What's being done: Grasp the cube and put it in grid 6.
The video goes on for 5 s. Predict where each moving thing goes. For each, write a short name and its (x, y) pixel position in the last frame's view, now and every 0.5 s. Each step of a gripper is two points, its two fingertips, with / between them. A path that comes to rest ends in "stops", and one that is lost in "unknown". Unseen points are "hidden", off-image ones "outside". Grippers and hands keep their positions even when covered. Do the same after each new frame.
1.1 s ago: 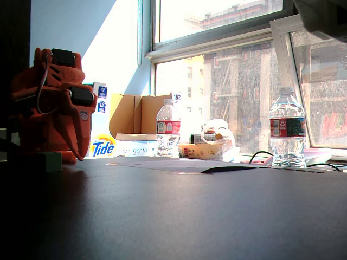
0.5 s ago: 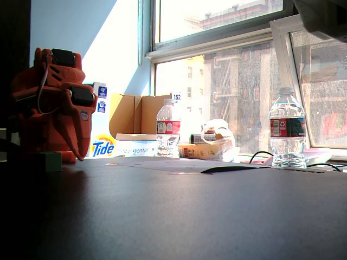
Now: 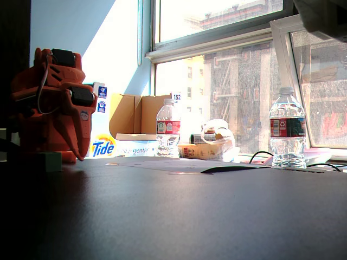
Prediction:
green cube: (48, 162) (48, 162) (48, 162) (48, 162) (48, 162) (49, 162) (49, 162) (49, 161) (89, 160) (129, 159) (168, 157)
orange gripper: (83, 158)/(82, 161) (83, 158)/(82, 161) (93, 76)/(86, 99) (38, 112)/(62, 116) (23, 146)/(43, 146) (28, 155)/(46, 152) (33, 163)/(49, 159) (38, 171)/(52, 165) (84, 169)/(87, 164) (131, 166)/(123, 163) (177, 164)/(158, 162)

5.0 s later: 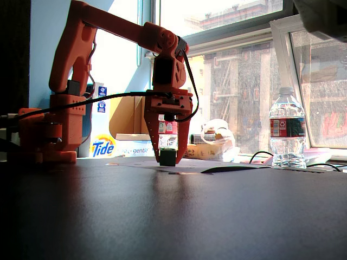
orange gripper: (177, 164)/(158, 162) (157, 101)/(148, 108) (137, 38)/(137, 53) (117, 23)/(122, 40) (96, 79)/(99, 91) (76, 136)/(77, 141) (72, 147)/(72, 151) stops

